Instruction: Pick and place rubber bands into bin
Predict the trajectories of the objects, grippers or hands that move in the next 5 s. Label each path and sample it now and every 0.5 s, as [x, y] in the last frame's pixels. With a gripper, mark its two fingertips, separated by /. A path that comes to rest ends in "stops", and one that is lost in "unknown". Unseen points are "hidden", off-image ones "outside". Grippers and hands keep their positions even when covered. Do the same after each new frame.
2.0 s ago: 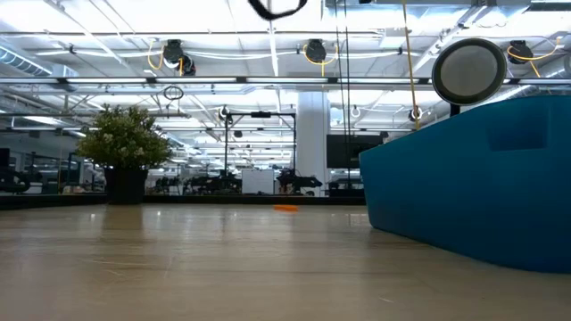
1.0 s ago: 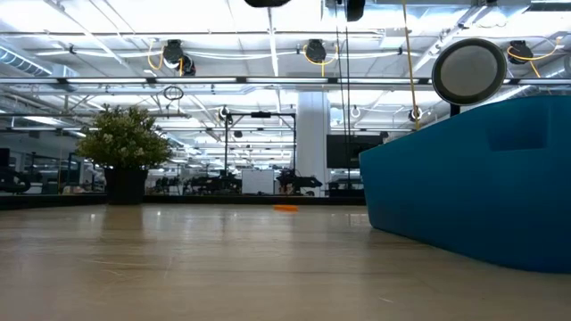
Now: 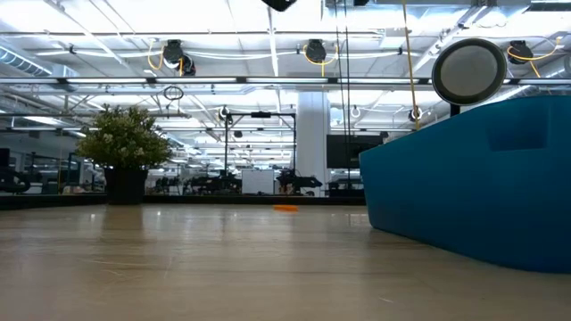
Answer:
robot's left gripper: outside outside outside [302, 31]/[305, 14] [307, 59]/[312, 44] [306, 61]/[311, 46] [299, 71]/[304, 58] [288, 114]/[292, 106] [286, 152]/[290, 149] [285, 188]/[290, 188] [290, 188]/[294, 188]
robot's right gripper: outside outside [436, 9]/[436, 9] outside outside [568, 115]/[563, 135] [488, 9]/[482, 44] outside/[432, 25] [411, 7]/[413, 33] outside/[395, 22] outside/[384, 13]

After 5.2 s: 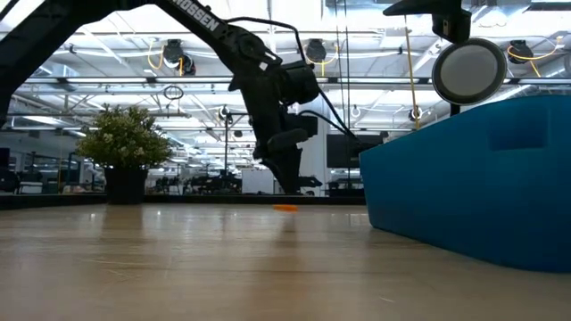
robot's left gripper: [290, 189]/[294, 190] [287, 204]/[292, 205] [290, 199]/[294, 202] [294, 203]/[296, 205] [295, 204]/[295, 204] [299, 203]/[300, 203] [296, 205]/[296, 205] [294, 203]/[292, 206] [300, 198]/[294, 204] [300, 202]/[296, 207] [298, 204]/[294, 208]
robot's right gripper: outside/[384, 13] outside/[384, 13] outside/[384, 13] outside/[384, 13] outside/[384, 13] outside/[384, 13] outside/[387, 8] outside/[392, 3] stops

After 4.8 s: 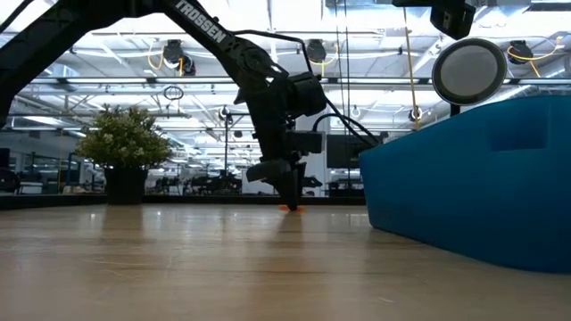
orange rubber band: [291, 208] [291, 207] [291, 207] [291, 206] [291, 205] [290, 205] hidden hidden hidden [306, 3] [309, 2]
robot's left gripper: [299, 203]/[295, 208] [292, 208]/[288, 211] [299, 206]/[297, 209] [303, 207]/[303, 209] [305, 211]/[306, 211] [303, 177]/[304, 177] [317, 54]/[317, 54] outside outside outside outside
robot's right gripper: outside/[393, 2] outside outside outside outside outside outside outside outside outside outside

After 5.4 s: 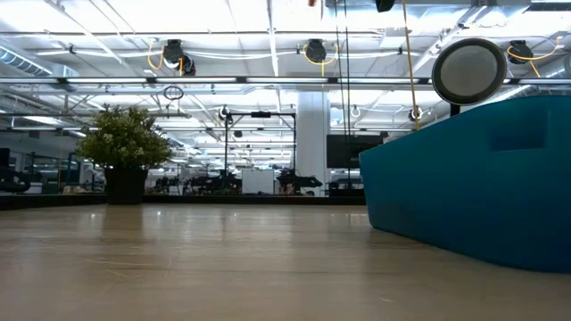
orange rubber band: [312, 1] [320, 1] [356, 4] [400, 9] hidden hidden hidden hidden hidden hidden hidden
robot's left gripper: outside outside outside outside outside outside outside outside outside [124, 10]/outside [123, 28]/[110, 6]
robot's right gripper: outside outside outside outside [503, 36]/[503, 36] [547, 124]/[546, 125] [552, 118]/[546, 127] outside outside [420, 8]/[414, 19] [438, 21]/[432, 31]

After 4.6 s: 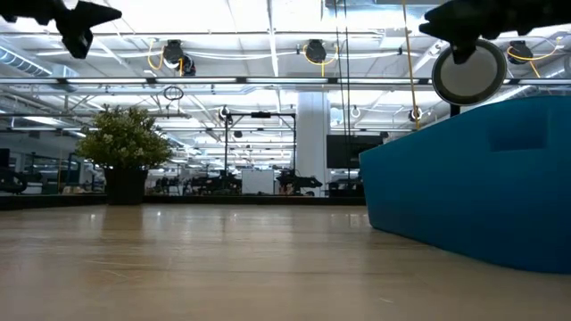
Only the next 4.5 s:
robot's left gripper: [123, 13]/outside [123, 28]/[110, 6] [136, 55]/[124, 35] [139, 88]/[129, 72] stops
robot's right gripper: [424, 15]/[419, 26] [439, 27]/[433, 37] [442, 38]/[436, 48] [436, 85]/[431, 94] [432, 117]/[431, 123] stops

